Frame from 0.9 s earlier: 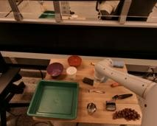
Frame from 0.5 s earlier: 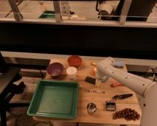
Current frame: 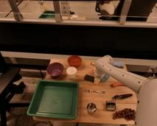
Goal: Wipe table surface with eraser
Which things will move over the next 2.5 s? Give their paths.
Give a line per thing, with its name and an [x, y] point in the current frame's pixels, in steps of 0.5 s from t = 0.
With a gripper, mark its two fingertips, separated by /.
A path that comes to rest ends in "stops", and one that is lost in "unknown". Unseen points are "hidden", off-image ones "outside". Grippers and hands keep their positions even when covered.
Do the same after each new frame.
black eraser: [90, 78] [88, 78] [88, 81] stops
robot's right gripper: [95, 79]/[95, 78] [93, 79]/[93, 78] [93, 81]/[93, 81] [93, 83]/[93, 82] stops

